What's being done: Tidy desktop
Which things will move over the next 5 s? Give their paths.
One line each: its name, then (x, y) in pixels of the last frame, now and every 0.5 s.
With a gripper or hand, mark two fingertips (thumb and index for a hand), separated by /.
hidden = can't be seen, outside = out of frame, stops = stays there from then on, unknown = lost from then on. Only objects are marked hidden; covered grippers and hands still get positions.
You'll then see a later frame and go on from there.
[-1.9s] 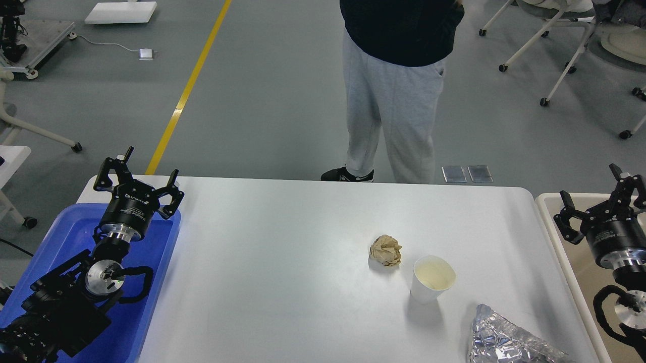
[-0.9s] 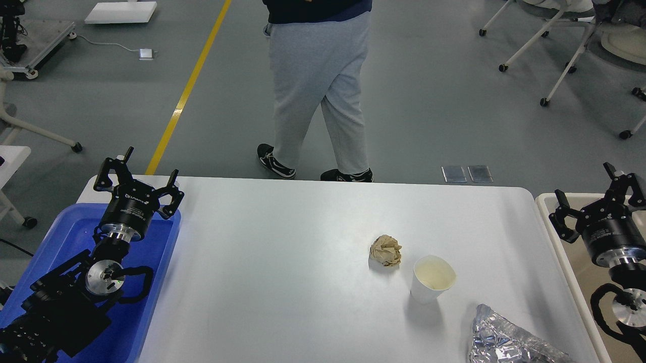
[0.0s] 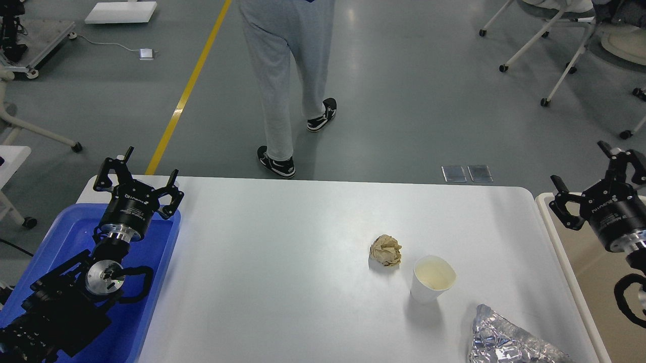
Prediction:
white paper cup: (432, 278) (432, 278) (432, 278) (432, 278) (432, 278) (432, 278) (432, 278) (434, 276) (446, 255) (471, 213) (496, 172)
robot's right gripper: (607, 142)/(563, 171) (563, 121)/(543, 161) (486, 161)/(504, 181) (443, 246)/(474, 238) (432, 265)/(463, 252) (425, 265)/(456, 253) (423, 266)/(450, 256) (434, 265)/(434, 265) (442, 253)/(442, 253) (475, 208)/(475, 208) (498, 159)/(498, 159)

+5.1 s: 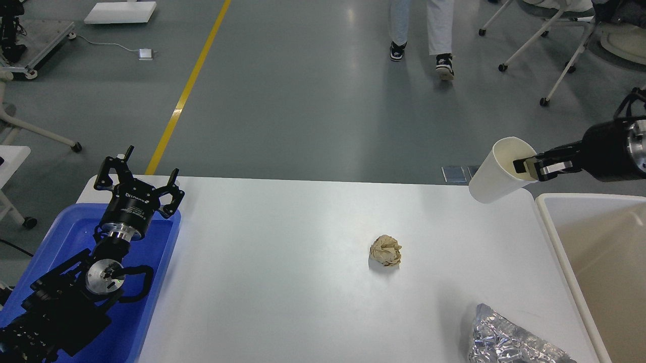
white paper cup: (502, 169) (525, 159) (575, 164) (625, 168) (643, 198) (642, 240) (640, 260) (638, 268) hidden hidden hidden
hand on the left: outside outside outside outside outside (295, 5)/(290, 8) (247, 12)/(245, 20) (220, 18)/(220, 28) outside outside outside
robot's right gripper: (503, 157)/(503, 157) (521, 148)/(521, 148) (585, 149)/(585, 149) outside outside outside outside outside outside outside outside

